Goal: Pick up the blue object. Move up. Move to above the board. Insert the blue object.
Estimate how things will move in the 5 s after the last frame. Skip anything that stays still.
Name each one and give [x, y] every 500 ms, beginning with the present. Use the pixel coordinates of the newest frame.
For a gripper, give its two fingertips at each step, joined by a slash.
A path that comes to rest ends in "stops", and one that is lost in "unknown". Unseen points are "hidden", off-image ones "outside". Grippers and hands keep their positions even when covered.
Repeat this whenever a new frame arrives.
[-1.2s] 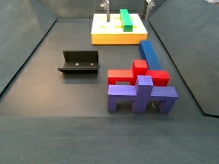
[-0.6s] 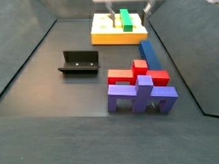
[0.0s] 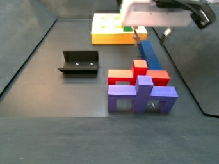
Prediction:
blue rectangular bar: [150, 59] [150, 59] [150, 59] [150, 59] [154, 59] [156, 58] [157, 58] [158, 59] [161, 54] hidden hidden
gripper: [137, 46]/[161, 45] [145, 52]/[168, 53] [142, 54]/[165, 54] [142, 57]/[165, 57] [142, 58]/[165, 58] [148, 57]/[158, 57] [149, 56]/[159, 56] [150, 59]/[160, 59] [152, 52]/[162, 52] [161, 22]/[174, 22] outside

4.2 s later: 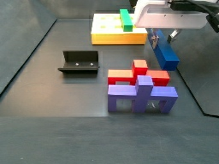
blue rectangular bar: [163, 49] hidden hidden hidden hidden hidden [110, 1] [110, 10] [111, 17] [109, 19] [109, 20]
gripper: [154, 46]/[165, 46] [166, 4]/[180, 5] outside outside outside outside outside [105, 7]/[114, 7] [106, 15]/[114, 15] [104, 17]/[112, 17] [105, 17]/[113, 18]

